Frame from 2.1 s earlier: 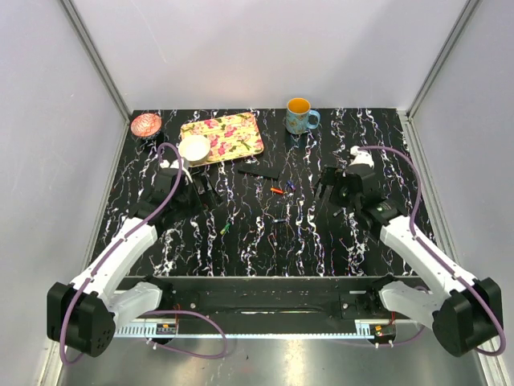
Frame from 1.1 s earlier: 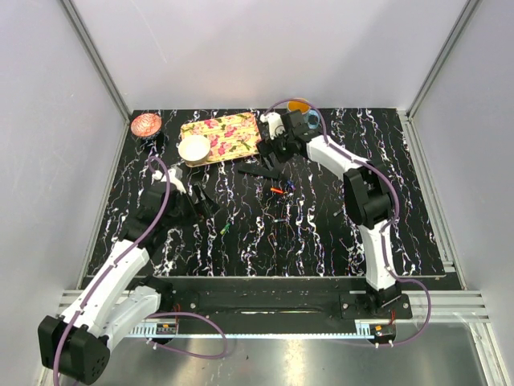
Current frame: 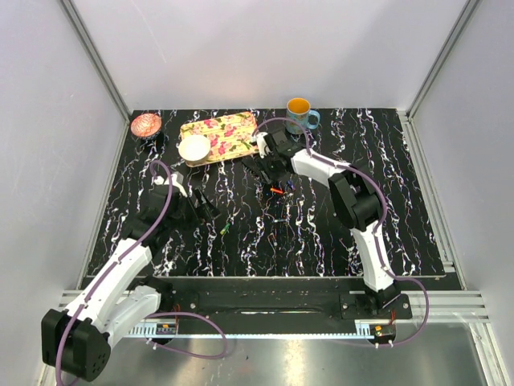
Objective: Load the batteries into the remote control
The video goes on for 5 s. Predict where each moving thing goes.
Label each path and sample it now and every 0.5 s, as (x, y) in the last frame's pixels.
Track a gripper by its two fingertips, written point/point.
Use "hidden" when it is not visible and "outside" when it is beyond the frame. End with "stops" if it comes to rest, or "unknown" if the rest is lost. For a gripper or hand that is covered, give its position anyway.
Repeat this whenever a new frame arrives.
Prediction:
black remote control: (257, 170) (256, 178) (253, 191) (250, 196) (251, 196) (251, 196) (251, 196) (247, 197) (244, 189) (245, 171) (245, 170)
black battery cover: hidden (259, 188) (253, 202) (251, 208) (253, 207) (253, 207) (253, 207) (249, 209) (246, 203) (248, 190) (250, 190)
robot's left gripper: (200, 221)/(219, 212) (198, 220)/(217, 210) (195, 219)/(214, 208) (198, 223)/(219, 209) (232, 201)/(253, 195) (239, 194)/(259, 189) (241, 194)/(253, 191) (242, 193)/(251, 191) (243, 176)/(251, 174) (242, 163)/(243, 163) (247, 166)/(246, 165)
robot's right gripper: (266, 181)/(273, 176) (262, 192)/(271, 190) (243, 210)/(261, 208) (265, 199)/(289, 198) (287, 200)/(314, 198) (290, 207)/(318, 204) (292, 205)/(319, 203) (293, 206)/(320, 204) (283, 207)/(308, 203) (259, 201)/(273, 194) (252, 198)/(265, 193)

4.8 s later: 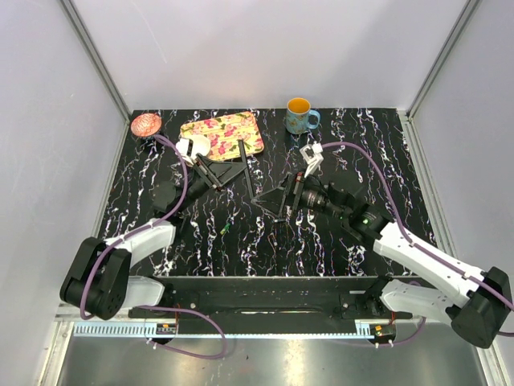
black remote control: (246, 170) (245, 170) (244, 170) (243, 173) (267, 171) (270, 181) (268, 191) (268, 191) (264, 190) (242, 184) (232, 181)
black battery cover: (251, 190) (248, 189) (247, 189) (247, 191) (272, 189) (276, 199) (276, 209) (276, 210) (271, 208) (253, 201) (245, 198)
robot's left gripper: (247, 165)/(246, 163) (247, 167)/(245, 166) (246, 167)/(244, 167) (247, 168)/(244, 168) (227, 153)/(239, 150) (249, 182)/(267, 181) (264, 184)/(274, 183) (270, 180)/(277, 179) (274, 178)/(276, 178) (242, 168)/(243, 167) (233, 167)/(235, 167)
robot's right gripper: (253, 200)/(266, 194) (247, 196)/(255, 192) (244, 198)/(248, 195) (244, 200)/(246, 198) (267, 197)/(274, 193) (276, 208)/(284, 203) (272, 212)/(281, 207) (271, 211)/(280, 207) (267, 212)/(283, 205) (263, 203)/(285, 195) (245, 192)/(258, 195)

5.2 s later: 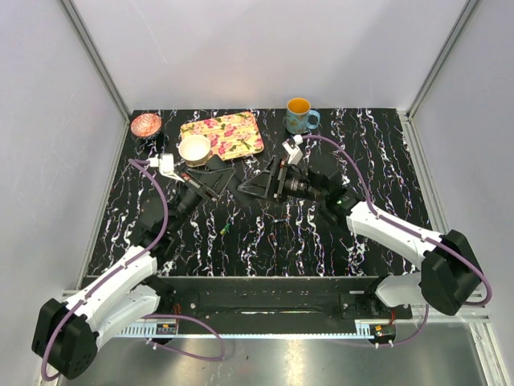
black remote control: (229, 180) (230, 180) (229, 180) (230, 182) (240, 190) (249, 199) (252, 201) (252, 200) (252, 200) (245, 205) (238, 210)
black battery cover: (243, 197) (243, 197) (243, 197) (244, 198) (251, 207) (258, 215) (260, 216) (260, 215) (260, 214) (279, 208) (298, 201)
robot's left gripper: (232, 167)/(234, 167) (233, 167)/(234, 168) (232, 166)/(233, 166) (232, 167)/(233, 167) (233, 172)/(235, 171) (248, 176)/(248, 175) (250, 178)/(250, 177) (250, 179)/(251, 178) (250, 178)/(251, 177) (246, 176)/(247, 175) (237, 195)/(238, 194)
robot's right gripper: (240, 188)/(250, 193) (239, 187)/(245, 191) (240, 190)/(244, 193) (240, 191)/(245, 195) (242, 190)/(259, 193) (254, 213)/(278, 204) (252, 215)/(271, 206) (254, 213)/(263, 209) (255, 213)/(264, 208) (264, 215)/(274, 210) (311, 213)/(321, 212)

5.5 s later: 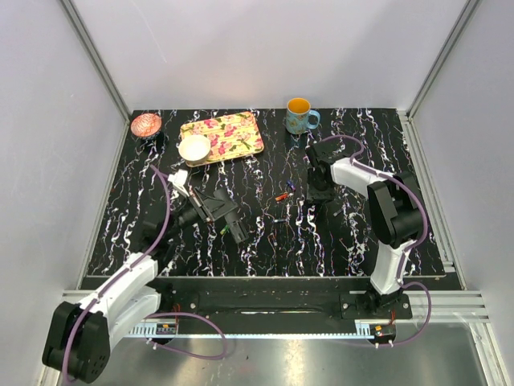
robot's right gripper: (312, 202)/(321, 202) (309, 201)/(322, 201) (317, 188)/(335, 190) (334, 220)/(347, 226) (330, 213)/(343, 220) (331, 208)/(344, 214) (332, 205)/(344, 211) (337, 209)/(342, 211) (334, 211)/(334, 211) (339, 213)/(339, 213) (340, 212)/(342, 219)

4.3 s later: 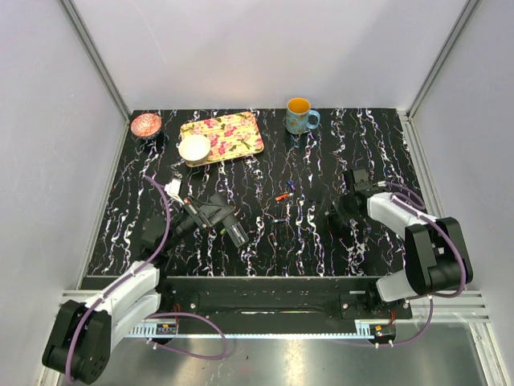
robot's right gripper: (333, 212)/(333, 212) (342, 217)/(342, 218) (337, 208)/(344, 224) (330, 208)/(350, 216) (327, 213)/(346, 215) (329, 215)/(347, 216) (332, 215)/(343, 216) (329, 213)/(339, 216) (330, 207)/(336, 215) (333, 215)/(337, 224) (331, 212)/(338, 229)

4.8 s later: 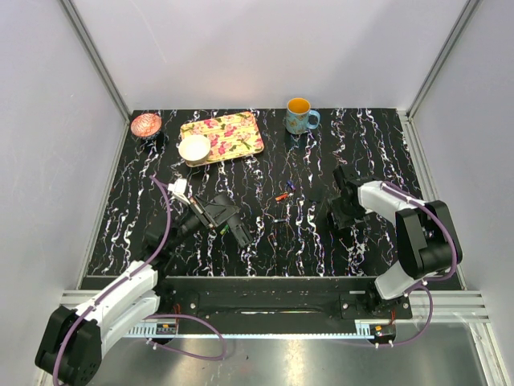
black remote control: (233, 220) (233, 221) (233, 223) (233, 225) (234, 225) (234, 225) (234, 225) (234, 225) (234, 225) (242, 212) (254, 202)
robot's left gripper: (237, 208)/(238, 207) (237, 208)/(238, 207) (238, 212)/(238, 211) (238, 213)/(239, 212) (239, 213)/(239, 213) (239, 213)/(239, 213) (239, 213)/(240, 213) (239, 214)/(240, 213) (239, 214)/(240, 213) (247, 201)/(248, 200) (259, 190)/(259, 189)
robot's right gripper: (331, 211)/(337, 226) (330, 195)/(343, 209) (326, 206)/(337, 206) (327, 212)/(336, 212) (327, 212)/(336, 212) (326, 213)/(339, 213) (332, 215)/(336, 215) (333, 215)/(336, 215) (334, 213)/(334, 213) (300, 199)/(300, 199) (270, 202)/(270, 202)

